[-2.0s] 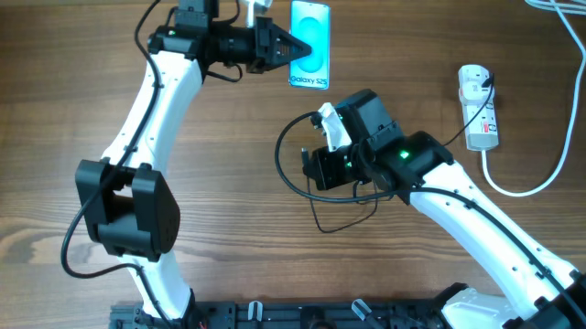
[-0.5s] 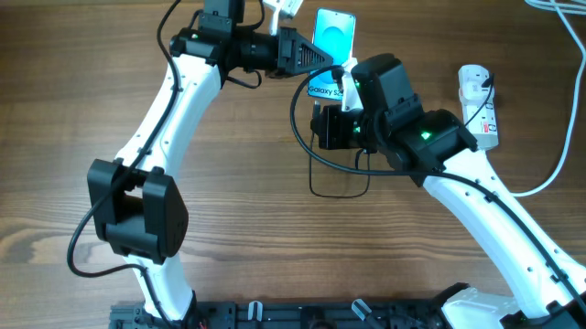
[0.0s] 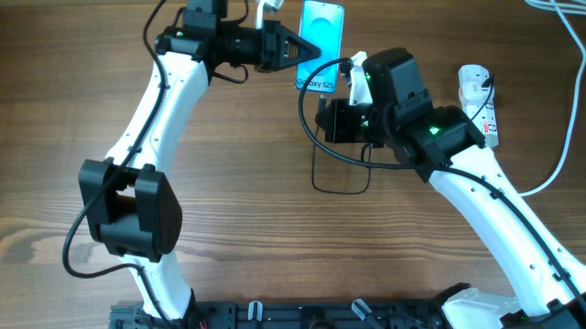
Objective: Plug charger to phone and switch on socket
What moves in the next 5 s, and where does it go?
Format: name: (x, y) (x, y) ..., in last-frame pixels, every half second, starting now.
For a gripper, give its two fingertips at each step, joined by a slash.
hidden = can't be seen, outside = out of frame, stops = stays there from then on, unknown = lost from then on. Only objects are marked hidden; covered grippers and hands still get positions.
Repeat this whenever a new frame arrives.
blue Galaxy S25 phone: (320, 46) (326, 49) (326, 49) (327, 49) (327, 48) (327, 48) (326, 48) (326, 48) (326, 49) (321, 56) (294, 80)
black charger cable plug: (322, 103) (315, 105) (316, 105) (317, 104) (318, 104) (318, 103) (317, 102) (317, 102) (317, 102) (313, 106) (296, 124)
robot's left gripper: (319, 53)/(319, 53) (323, 56)/(324, 56) (323, 56)/(324, 56) (323, 56)/(324, 56) (323, 56)/(323, 56) (323, 56)/(323, 56) (323, 56)/(323, 55) (323, 56)/(323, 56) (323, 56)/(323, 56) (322, 58)/(322, 58) (295, 87)/(295, 87)
robot's right gripper: (318, 118)/(319, 118) (312, 121)/(313, 121) (312, 121)/(313, 121) (314, 119)/(315, 119) (316, 120)/(316, 120) (315, 118)/(316, 118) (315, 118)/(316, 118) (315, 117)/(315, 117) (315, 115)/(316, 115) (315, 109)/(330, 109) (313, 131)/(348, 132)

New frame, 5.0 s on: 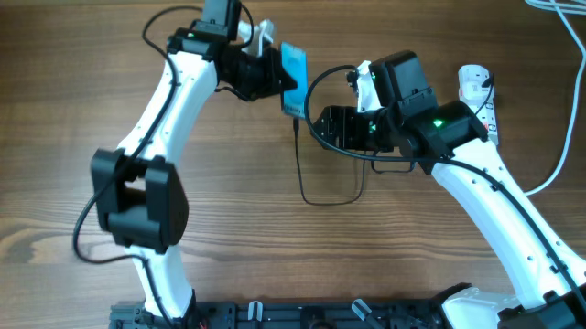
blue Galaxy S25 phone: (294, 80) (303, 107) (309, 130) (309, 133) stops
black charger cable plug: (296, 124) (302, 146) (308, 165) (307, 168) stops
robot's left gripper: (295, 87)/(295, 87) (303, 116)/(304, 116) (310, 132)/(311, 132) (304, 138)/(313, 135) (290, 141)/(324, 132) (243, 101)/(284, 90) (229, 90)/(273, 79) stops
robot's right gripper: (313, 131)/(348, 132) (314, 130)/(353, 133) (318, 131)/(359, 134) (320, 133)/(361, 136) (333, 142)/(379, 146) (432, 115)/(479, 136) (504, 97)/(542, 131) (517, 110)/(546, 145) (509, 99)/(531, 136) (493, 105)/(513, 140) (496, 105)/(516, 141)

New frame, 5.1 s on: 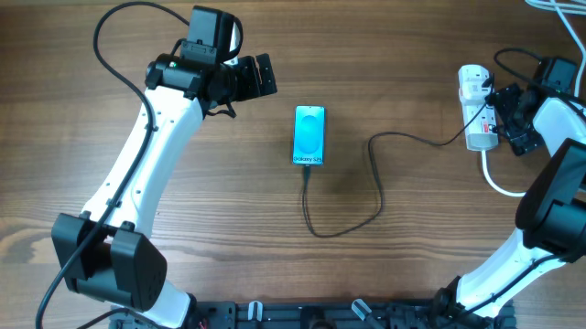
robot's right gripper: (496, 105)/(516, 141) (496, 105)/(516, 141) (494, 105)/(515, 140) (494, 106)/(515, 141) (492, 105)/(513, 140) (490, 106)/(511, 140) (480, 110)/(500, 145) (501, 138)/(524, 178) (482, 148)/(516, 188) (480, 164)/(516, 202) (479, 166)/(514, 203)

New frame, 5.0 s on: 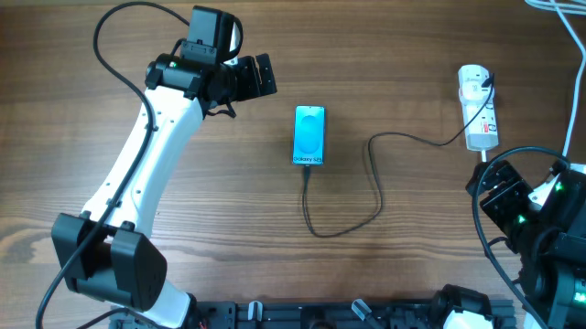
robot's left gripper: (229, 90)/(272, 79) (229, 90)/(272, 79) (229, 90)/(272, 79) (229, 90)/(272, 79) (229, 90)/(272, 79) (229, 90)/(272, 79) (229, 90)/(272, 79) (222, 101)/(266, 90) (199, 159)/(244, 150) (178, 188)/(223, 176) (177, 199)/(217, 188)
robot's right gripper: (479, 166)/(514, 203) (444, 164)/(486, 183) (412, 176)/(458, 167) (409, 172)/(461, 157) (404, 175)/(453, 163) stops

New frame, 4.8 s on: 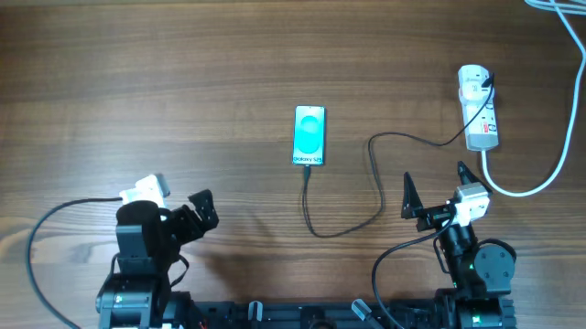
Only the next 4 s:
robot's left gripper: (170, 209)/(209, 193) (173, 191)/(216, 187) (177, 179)/(220, 184) (160, 170)/(206, 172) (150, 176)/(199, 173) stops

